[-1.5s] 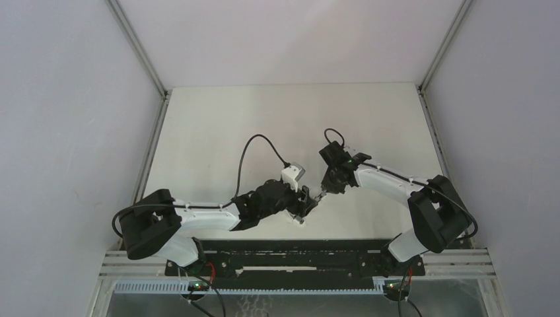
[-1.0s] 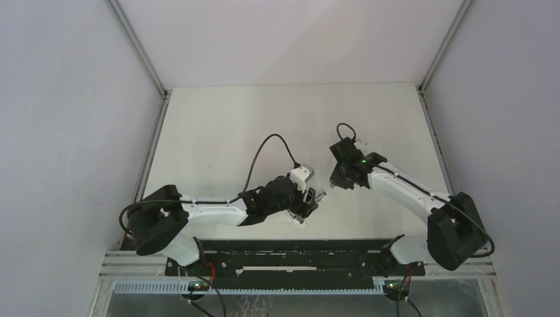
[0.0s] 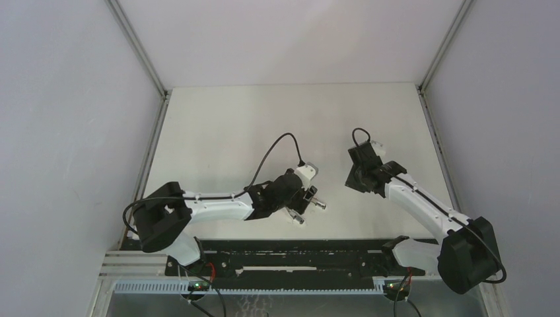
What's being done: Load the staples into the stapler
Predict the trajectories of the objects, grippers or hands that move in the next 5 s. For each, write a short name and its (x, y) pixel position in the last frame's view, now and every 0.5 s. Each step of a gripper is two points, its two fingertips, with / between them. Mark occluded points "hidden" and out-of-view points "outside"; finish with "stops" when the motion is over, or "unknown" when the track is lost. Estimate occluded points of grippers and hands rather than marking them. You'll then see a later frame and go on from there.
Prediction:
pink stapler: (316, 202) (316, 198) (316, 194) stops
robot's left gripper: (296, 190)/(310, 200) (299, 191)/(313, 197) (308, 192)/(311, 194) (298, 169)/(313, 182) (256, 140)/(276, 143) (220, 130)/(243, 127) (213, 136)/(236, 135) (215, 128)/(237, 123) (193, 145)/(215, 134) (195, 153)/(217, 144) (228, 155)/(251, 157)
robot's right gripper: (349, 183)/(352, 185) (357, 183)/(362, 185) (359, 183)/(367, 186) (372, 186)/(381, 191) (379, 192)/(388, 199) (381, 186)/(391, 197) (392, 210)/(397, 223) (397, 199)/(407, 209) (396, 210)/(404, 222) (397, 216)/(403, 226) (399, 214)/(405, 227)

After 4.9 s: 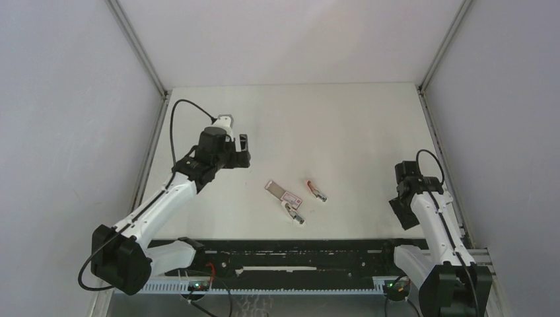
robot's left gripper: (226, 155)/(249, 156) (249, 161)/(270, 166) (257, 173)/(277, 178) (290, 184)/(306, 193) (288, 188)/(304, 196) (284, 184)/(300, 191) (292, 182)/(308, 188) (294, 182)/(310, 187) (297, 182)/(311, 187) stops
robot's right gripper: (398, 214)/(405, 226) (394, 204)/(400, 214) (367, 176)/(377, 181) (354, 178)/(364, 181) (327, 193)/(337, 192) (318, 195)/(328, 194) (319, 197)/(328, 195) (322, 194)/(331, 193) (323, 190)/(332, 189) (327, 193)/(333, 193) (327, 192)/(332, 192)

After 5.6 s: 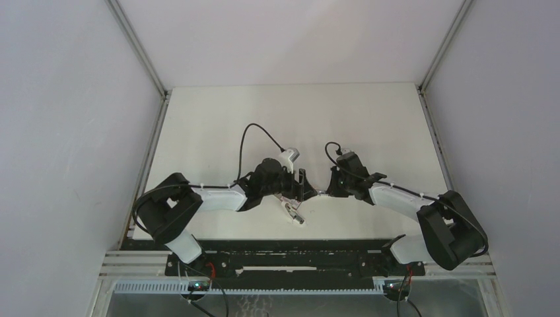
robot's left gripper: (303, 188)/(317, 193) (311, 186)/(324, 192) (316, 188)/(329, 194) (307, 186)/(318, 200) (310, 197)/(317, 208) (313, 200)/(316, 205) (315, 193)/(318, 198) (320, 195)/(323, 200) (315, 191)/(324, 203) (283, 189)/(299, 201) (270, 192)/(289, 203)

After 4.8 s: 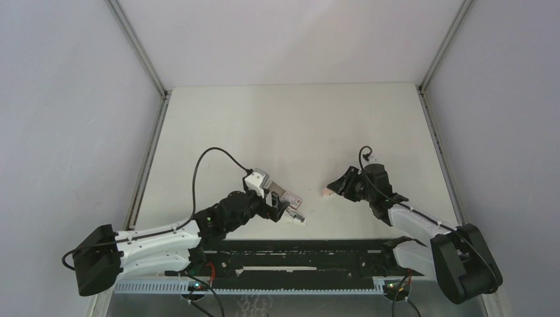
robot's left gripper: (270, 191)/(288, 201) (271, 194)/(289, 205) (270, 193)/(288, 204) (270, 191)/(288, 201) (274, 197)/(290, 205) (275, 203)/(291, 210) (282, 202)/(297, 211) (291, 209)/(305, 219) (294, 203)/(308, 216) (298, 206)/(307, 223) (302, 213)/(305, 220)
robot's right gripper: (329, 186)/(335, 189) (324, 191)/(334, 195) (328, 190)/(332, 191) (333, 185)/(353, 192) (322, 198)/(334, 200) (302, 219)/(311, 219) (298, 218)/(305, 219) (299, 216)/(304, 216) (304, 209)/(313, 210) (320, 197)/(334, 198) (323, 197)/(336, 198)

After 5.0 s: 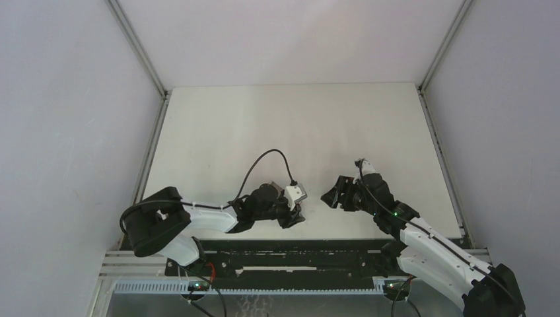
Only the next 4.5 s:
robot's left gripper: (302, 212)/(305, 219) (299, 209)/(308, 222) (293, 216)/(302, 227) (294, 220)/(297, 225) (301, 217)/(305, 222) (301, 216)/(305, 221) (296, 216)/(300, 221) (295, 209)/(309, 223) (241, 153)/(262, 154) (162, 180)/(182, 164)
robot's right gripper: (323, 197)/(336, 198) (323, 197)/(337, 199) (323, 197)/(337, 199) (320, 198)/(336, 200) (303, 215)/(319, 218) (306, 212)/(307, 212) (309, 204)/(324, 207) (325, 199)/(343, 202) (352, 161)/(372, 167) (380, 163)/(402, 171)

